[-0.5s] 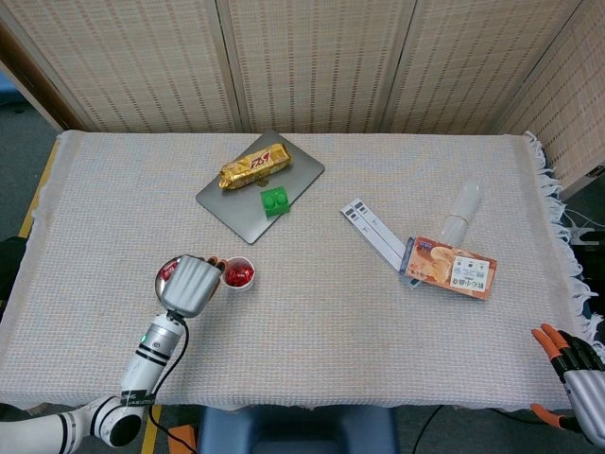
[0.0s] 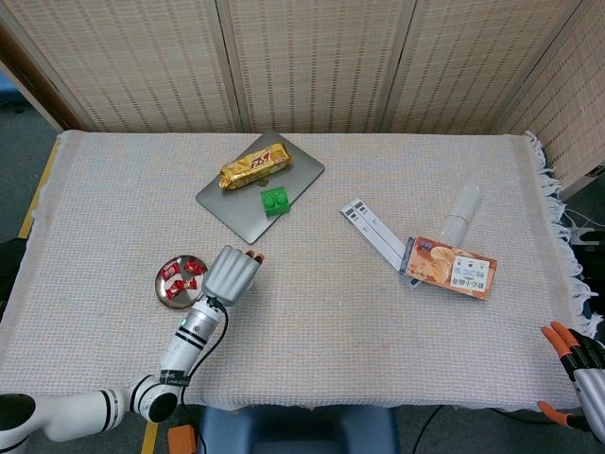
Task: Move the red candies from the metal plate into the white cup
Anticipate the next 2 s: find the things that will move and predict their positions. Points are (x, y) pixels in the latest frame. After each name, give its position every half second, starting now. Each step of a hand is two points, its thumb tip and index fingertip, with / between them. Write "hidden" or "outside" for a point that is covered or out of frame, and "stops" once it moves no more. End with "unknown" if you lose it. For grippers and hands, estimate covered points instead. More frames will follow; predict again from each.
left robot hand: (251, 268)/(259, 259) (249, 268)/(257, 255) (249, 270)/(258, 253) (220, 288)/(230, 261) (177, 312)/(185, 272)
right robot hand: (539, 402)/(543, 327) (538, 401)/(542, 327) (538, 403)/(541, 328) (535, 406)/(538, 331) (531, 409)/(533, 335)

